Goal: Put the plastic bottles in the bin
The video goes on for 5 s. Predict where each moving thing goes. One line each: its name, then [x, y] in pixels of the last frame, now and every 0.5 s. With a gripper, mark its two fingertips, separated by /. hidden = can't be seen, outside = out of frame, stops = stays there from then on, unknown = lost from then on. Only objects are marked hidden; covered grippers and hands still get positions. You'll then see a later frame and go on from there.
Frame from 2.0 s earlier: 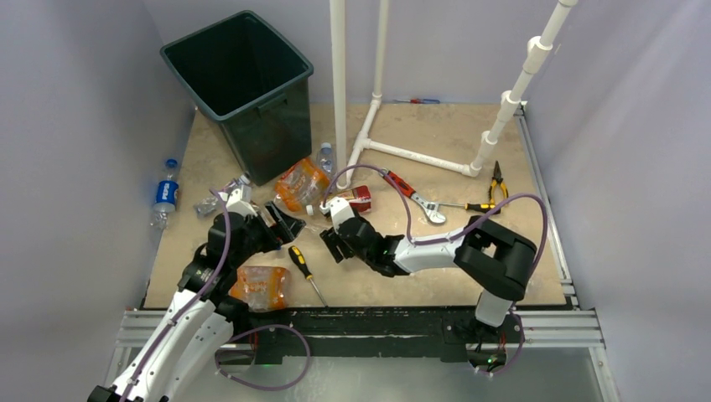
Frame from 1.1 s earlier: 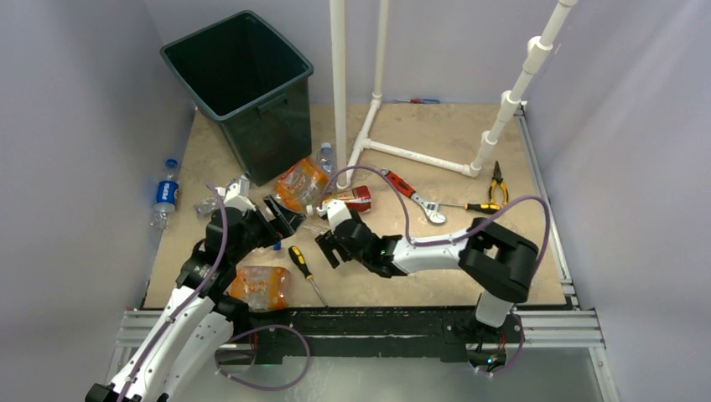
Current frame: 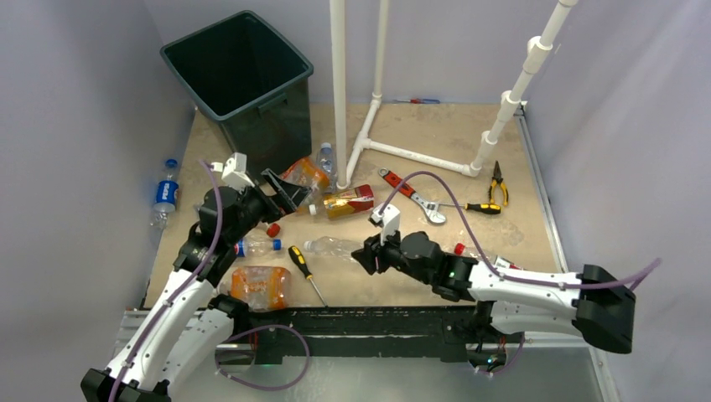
clear bottle with white and blue cap: [333, 248] [340, 245] [342, 249] [343, 248] [346, 241] [349, 222] [351, 214] [349, 214] [345, 213] [341, 211] [329, 195]
robot's left gripper: [288, 198]/[309, 188] [284, 196]/[305, 186] [283, 208]/[305, 199] [284, 212]/[306, 204] [283, 209]/[305, 201] [287, 173]/[303, 178] [320, 170]/[326, 182] [328, 178]/[331, 194] [342, 188]/[344, 197] [336, 184]/[339, 193] [327, 163]/[332, 171]
robot's right gripper: [352, 252]/[363, 242] [359, 259]/[371, 251] [352, 266]/[377, 251] [349, 270]/[373, 253] [359, 266]/[368, 259] [355, 247]/[362, 239] [346, 240]/[351, 232] [344, 240]/[348, 231] [340, 238]/[344, 230] [332, 242]/[338, 229] [342, 256]/[354, 228]

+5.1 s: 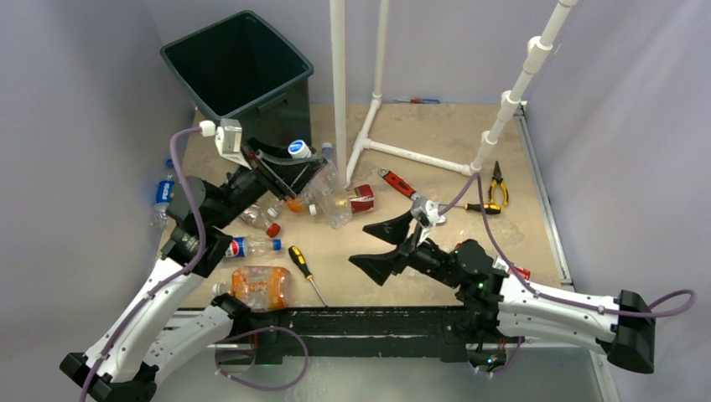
clear bottle with white and blue cap: [324, 190] [299, 149] [273, 108] [247, 67] [243, 69] [240, 71] hidden hidden hidden [212, 108] [212, 108]
robot's left gripper: [315, 148]/[324, 157] [267, 112]/[283, 117] [231, 59]/[252, 58] [215, 31]/[237, 25] [193, 19]/[212, 12] [215, 36]/[231, 30] [221, 55]/[248, 43] [201, 55]/[233, 31] [219, 114]/[246, 92] [283, 189]/[315, 184] [277, 224]/[305, 216]
robot's right gripper: [350, 256]/[362, 228] [359, 270]/[372, 245] [361, 278]/[372, 255] [368, 279]/[379, 256] [365, 281]/[377, 259] [365, 283]/[378, 262] [366, 281]/[381, 260] [370, 275]/[385, 254] [366, 269]/[383, 252] [367, 232]/[394, 226] [364, 192]/[390, 194]

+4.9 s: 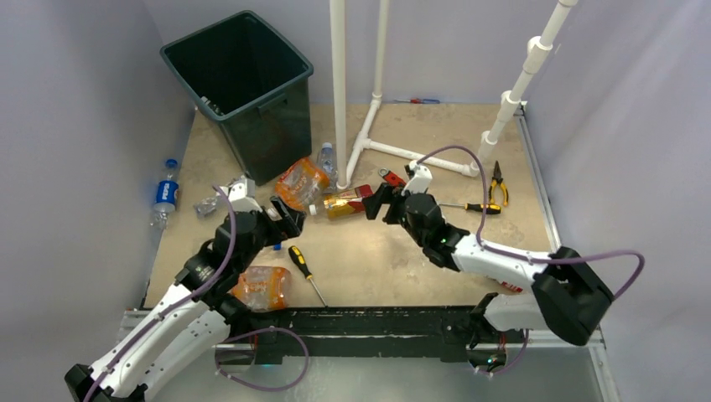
gold and red labelled bottle: [343, 202] [343, 202] [343, 208] [341, 227] [341, 227] [341, 228] [340, 228] [337, 228] [347, 227] [361, 227] [359, 227]
robot's left gripper: [276, 220]/[304, 213] [284, 231]/[308, 222] [292, 230]/[315, 222] [297, 230]/[319, 222] [294, 232]/[319, 221] [292, 236]/[317, 225] [294, 234]/[318, 224] [286, 232]/[312, 222] [286, 221]/[311, 212] [315, 182]/[332, 188] [338, 183]/[347, 193]
robot's right gripper: [364, 198]/[391, 199] [362, 179]/[382, 181] [362, 194]/[378, 194] [367, 218]/[386, 216] [368, 223]/[394, 215] [356, 238]/[379, 226] [330, 230]/[354, 217] [331, 247]/[352, 233] [345, 248]/[360, 235] [356, 252]/[365, 235] [354, 252]/[361, 234]

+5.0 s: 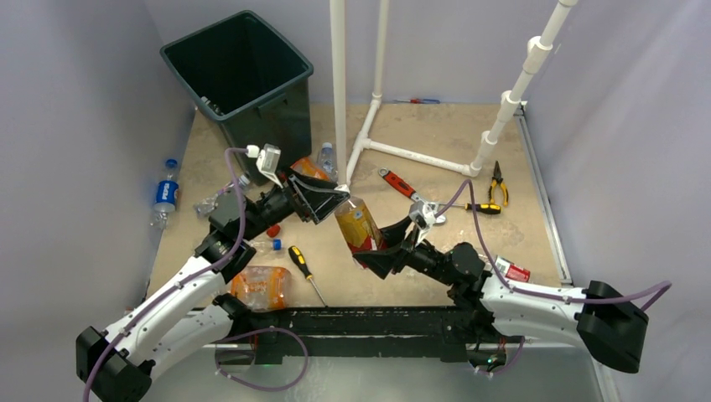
gold and red labelled bottle: [359, 227] [357, 228] [355, 225] [352, 221] [305, 157] [272, 77] [249, 49] hidden hidden hidden [257, 97]
robot's left gripper: [338, 183]/[347, 193] [344, 188]/[350, 194] [345, 189]/[352, 199] [343, 188]/[346, 192] [293, 131]/[303, 138] [225, 32]/[241, 31] [214, 18]/[227, 13] [205, 43]/[216, 37] [220, 70]/[230, 65] [231, 76]/[240, 71] [218, 73]/[250, 54]
robot's right gripper: [354, 252]/[361, 234] [352, 253]/[359, 235] [351, 252]/[358, 234] [344, 255]/[355, 230] [370, 259]/[381, 232] [375, 246]/[394, 229] [376, 250]/[396, 237] [378, 253]/[397, 241] stops

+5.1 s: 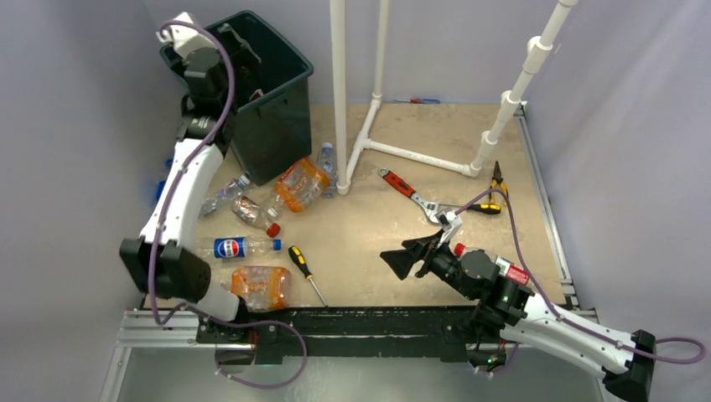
large clear bottle with red label and red cap: [494, 267] [494, 267] [494, 267] [494, 267] hidden [494, 267] hidden [492, 268] [492, 268] [490, 271] [487, 286]
robot's left gripper: [212, 64]/[245, 43] [220, 96]/[250, 79] [253, 187]/[280, 174] [265, 208]/[289, 194] [259, 215]/[284, 202] [258, 215]/[284, 203] [260, 214]/[285, 202] [271, 216]/[293, 203] [278, 215]/[298, 201] [282, 214]/[300, 201] [331, 245]/[351, 245]
robot's right gripper: [381, 253]/[401, 242] [383, 246]/[405, 240] [377, 219]/[407, 220] [349, 219]/[371, 217] [329, 213]/[342, 219] [321, 207]/[334, 216] [393, 197]/[419, 213] [449, 199]/[476, 221] [526, 213]/[543, 243] [496, 222]/[511, 252] [465, 229]/[481, 257]

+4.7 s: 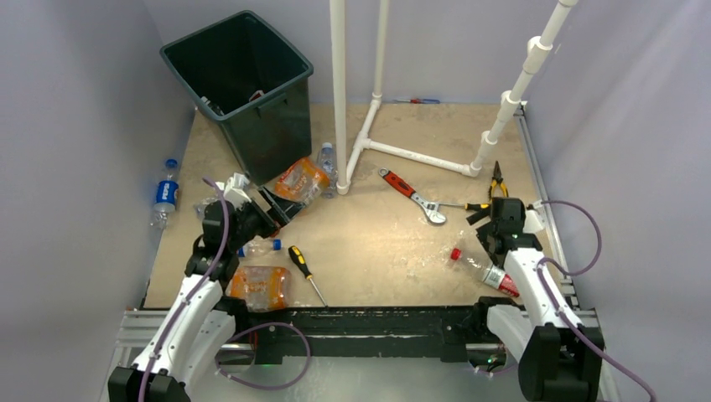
large clear bottle with red label and red cap: [489, 273] [484, 297] [484, 297] [484, 297] [485, 297] [485, 297] [485, 297] [476, 280] [438, 249] [402, 230] [394, 236]
robot's left gripper: [287, 216]/[304, 205] [351, 262]/[373, 265] [408, 269]/[429, 282] [436, 275]/[443, 300] [447, 283]/[448, 306] [449, 288]/[449, 304] [452, 293]/[452, 302] [435, 288]/[437, 297] [394, 253]/[398, 265] [356, 243]/[361, 255] [347, 238]/[352, 251]
robot's right gripper: [475, 222]/[492, 249] [463, 228]/[479, 255] [465, 207]/[482, 232] [463, 197]/[480, 221] [461, 192]/[478, 214] [462, 187]/[480, 210] [462, 188]/[480, 210] [460, 185]/[479, 206] [437, 168]/[459, 175] [419, 171]/[437, 167] [404, 193]/[418, 179]

